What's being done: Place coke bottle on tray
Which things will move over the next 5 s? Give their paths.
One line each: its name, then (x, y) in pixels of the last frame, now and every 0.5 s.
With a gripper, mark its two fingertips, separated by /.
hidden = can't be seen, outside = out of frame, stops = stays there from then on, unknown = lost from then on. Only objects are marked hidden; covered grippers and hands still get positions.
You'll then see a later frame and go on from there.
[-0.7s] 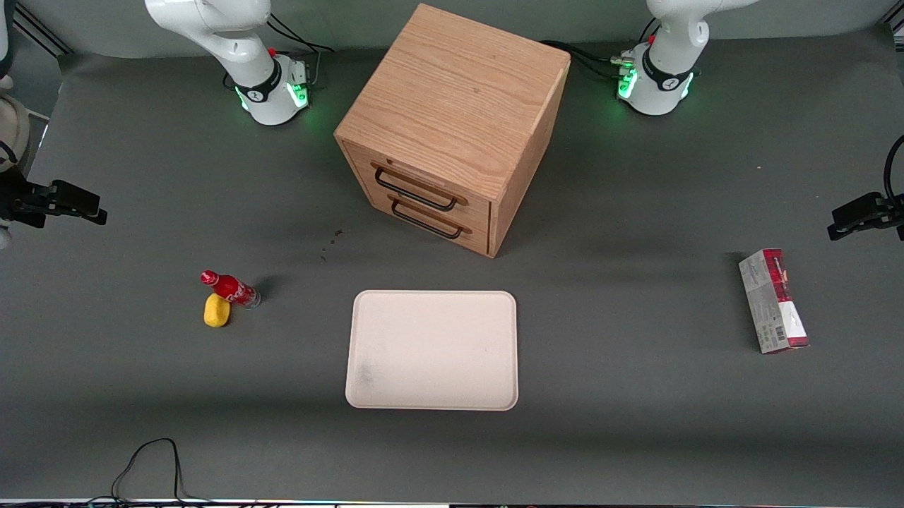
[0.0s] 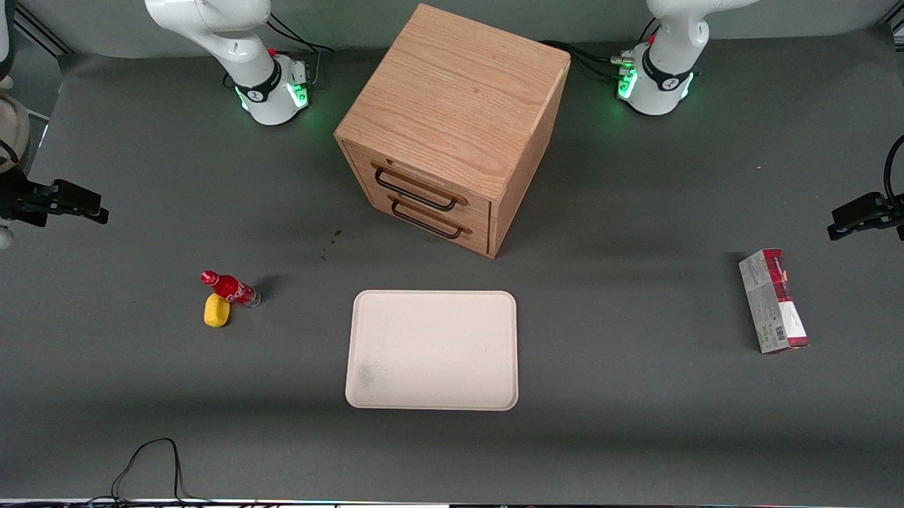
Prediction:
red coke bottle: (233, 289) (233, 289) (233, 289) (233, 289) (233, 289) (233, 289) (233, 289) (233, 289) (209, 280) (183, 269) (172, 267)
gripper: (49, 221)/(105, 218) (60, 211)/(115, 208) (78, 212)/(130, 208) (135, 243)/(182, 238) (164, 267)/(207, 263) (191, 275)/(231, 271) (197, 281)/(237, 277) (206, 282)/(231, 280) (210, 282)/(224, 281) (168, 272)/(184, 270) (121, 248)/(139, 246)

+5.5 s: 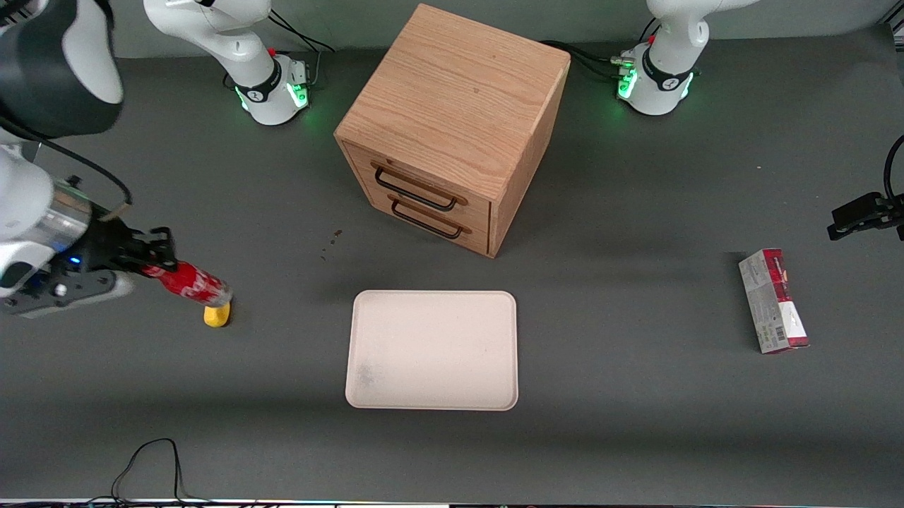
red coke bottle: (191, 282) (309, 301) (335, 324) (360, 347) (370, 359) (372, 365) stops
gripper: (154, 271)/(173, 266) (286, 289)/(304, 280) (331, 295)/(348, 285) (351, 345)/(366, 337) (358, 359)/(371, 351) (355, 365)/(378, 353) (341, 366)/(382, 343) (263, 279)/(314, 256) (170, 237)/(227, 221) (78, 228)/(135, 223) (63, 213)/(120, 210)

